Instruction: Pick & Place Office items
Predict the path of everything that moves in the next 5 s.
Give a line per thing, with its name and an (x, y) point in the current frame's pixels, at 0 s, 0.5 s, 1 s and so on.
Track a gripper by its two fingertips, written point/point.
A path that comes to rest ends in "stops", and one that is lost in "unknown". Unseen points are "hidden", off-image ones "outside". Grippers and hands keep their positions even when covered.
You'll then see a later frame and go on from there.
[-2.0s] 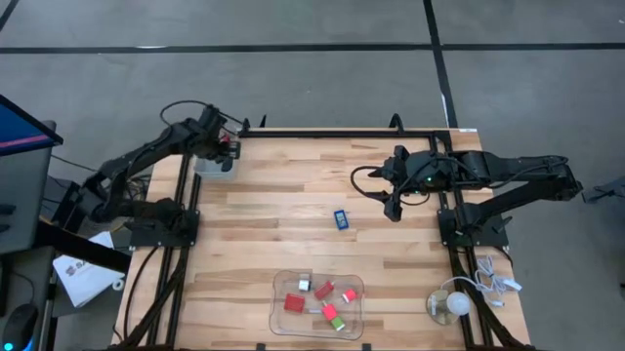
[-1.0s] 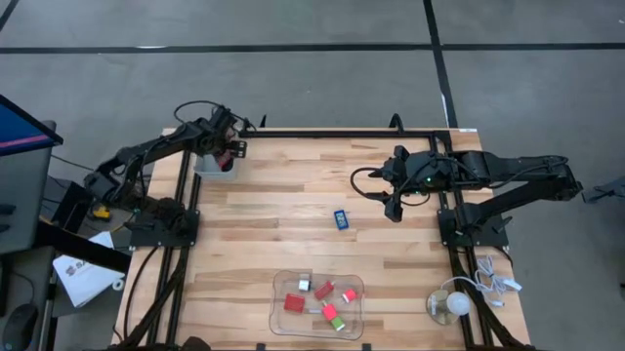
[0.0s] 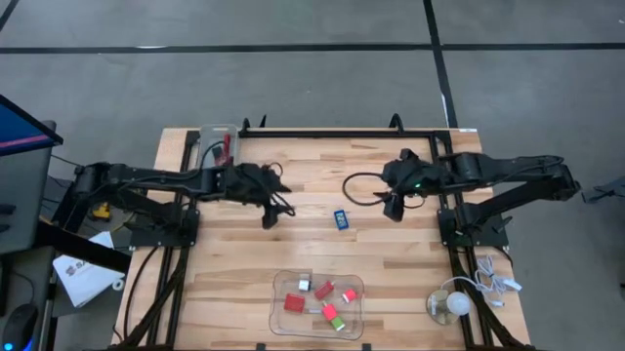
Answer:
small blue box: (341, 219) (341, 219) (341, 219) (339, 207) (338, 195) (336, 188) (328, 184) (318, 180) (313, 177) (308, 175) (308, 175)
robot's left gripper: (291, 192)/(294, 208) (296, 183)/(299, 201) (286, 188)/(290, 205) (278, 194)/(281, 212) (279, 194)/(281, 213) (292, 192)/(297, 209) (298, 188)/(303, 206) (297, 193)/(301, 211) (278, 179)/(287, 197) (297, 168)/(305, 187) (317, 168)/(326, 181)
robot's right gripper: (372, 194)/(377, 178) (367, 213)/(369, 206) (350, 238)/(352, 229) (346, 239)/(346, 238) (338, 208)/(338, 208) (344, 192)/(344, 192) (351, 194)/(351, 194) (329, 186)/(329, 186) (323, 173)/(323, 173) (360, 170)/(363, 163) (368, 189)/(371, 176)

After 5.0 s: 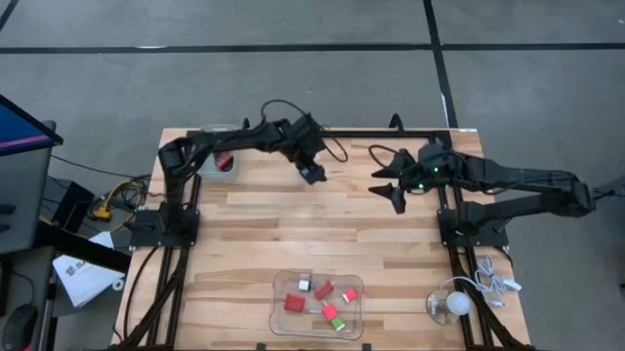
robot's left gripper: (317, 168)/(326, 181) (306, 177)/(317, 187) (299, 165)/(310, 178) (312, 175)/(323, 186) (320, 175)/(333, 182) (309, 182)/(323, 189) (310, 187)/(324, 192) (304, 194)/(319, 198) (301, 148)/(300, 169) (299, 147)/(288, 163) (307, 167)/(296, 181)
robot's right gripper: (368, 189)/(371, 176) (368, 200)/(370, 187) (368, 199)/(370, 186) (368, 202)/(369, 188) (368, 208)/(369, 195) (368, 209)/(369, 195) (369, 209)/(369, 195) (369, 210)/(370, 195) (369, 213)/(369, 198) (369, 207)/(370, 193) (369, 198)/(370, 185)

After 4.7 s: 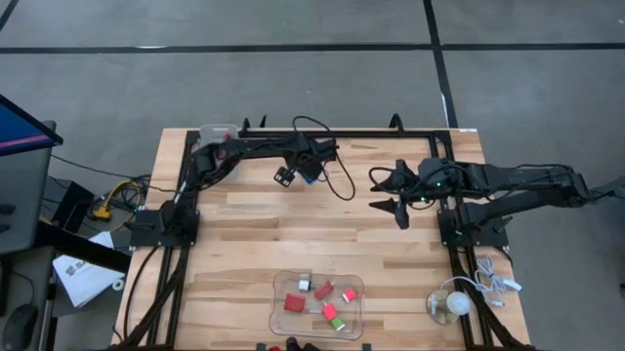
robot's left gripper: (299, 155)/(287, 170) (313, 173)/(302, 188) (318, 175)/(308, 191) (314, 173)/(307, 189) (317, 170)/(310, 186) (314, 174)/(309, 185) (311, 166)/(310, 169) (320, 154)/(320, 154) (310, 165)/(310, 165) (300, 151)/(300, 151) (303, 180)/(303, 180)
robot's right gripper: (369, 205)/(370, 191) (369, 195)/(371, 181) (368, 198)/(370, 184) (367, 196)/(369, 183) (367, 195)/(369, 181) stops

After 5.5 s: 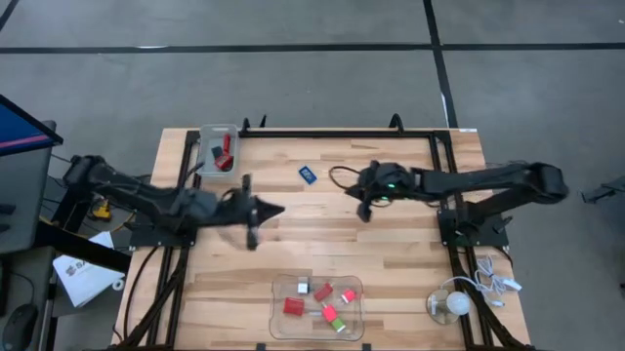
small blue box: (308, 175) (308, 175) (308, 174) hidden hidden hidden hidden (332, 219) (332, 221) (332, 221) (338, 227)
robot's left gripper: (288, 207)/(288, 207) (266, 215)/(266, 215) (259, 223)/(259, 223) (258, 225)/(258, 225) (258, 225)/(258, 225) (258, 228)/(258, 228) (260, 231)/(260, 231) (260, 237)/(260, 237) (260, 239)/(260, 239) (260, 245)/(260, 245) (263, 252)/(263, 254)
robot's right gripper: (348, 192)/(348, 190) (308, 183)/(308, 182) (305, 179)/(305, 179) (312, 178)/(312, 178) (324, 200)/(324, 200) (338, 224)/(338, 224) (336, 225)/(341, 216) (333, 230)/(346, 215) (333, 230)/(345, 215) (337, 224)/(342, 216) (341, 230)/(345, 223)

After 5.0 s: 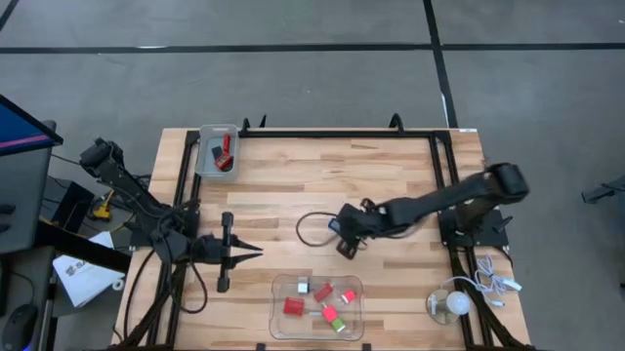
small blue box: (338, 227) (338, 264) (332, 276) (325, 289) (324, 288) (323, 287) (324, 285) (325, 284) (325, 283) (293, 241) (266, 206)
robot's left gripper: (263, 252)/(263, 254) (287, 263)/(288, 274) (312, 281)/(310, 299) (316, 285)/(313, 301) (317, 283)/(314, 300) (321, 282)/(317, 296) (320, 287)/(318, 293) (320, 286)/(318, 292) (320, 284)/(319, 289) (293, 243)/(294, 248) (258, 216)/(261, 220)
robot's right gripper: (341, 230)/(345, 223) (343, 271)/(344, 263) (339, 287)/(339, 277) (331, 296)/(330, 287) (328, 293)/(326, 284) (328, 294)/(326, 284) (329, 294)/(327, 285) (327, 294)/(323, 276) (327, 296)/(322, 273) (345, 262)/(348, 239) (368, 273)/(374, 251)

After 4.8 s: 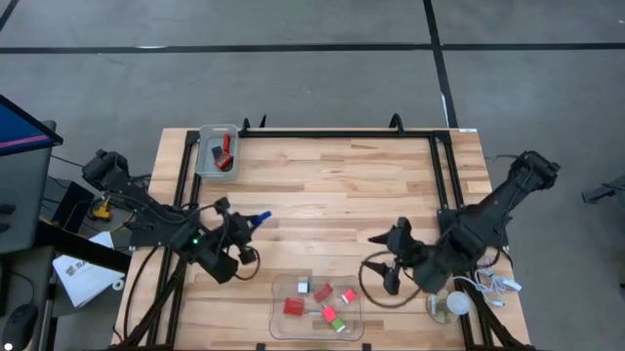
small blue box: (261, 218) (274, 186) hidden hidden hidden hidden hidden (212, 158) stops
robot's left gripper: (261, 216)/(263, 221) (274, 185)/(277, 188) (237, 137)/(240, 138) (218, 136)/(221, 137) (220, 145)/(223, 145) (219, 145)/(226, 147) (227, 146)/(239, 153) (254, 195)/(255, 204) (258, 213)/(257, 224) (247, 217)/(245, 227) (249, 215)/(247, 225)
robot's right gripper: (361, 261)/(367, 240) (371, 278)/(377, 256) (378, 279)/(384, 258) (389, 280)/(394, 259) (390, 280)/(395, 259) (390, 280)/(395, 259) (390, 280)/(395, 259) (390, 280)/(395, 259) (390, 280)/(395, 260) (388, 280)/(394, 259) (387, 282)/(395, 264)

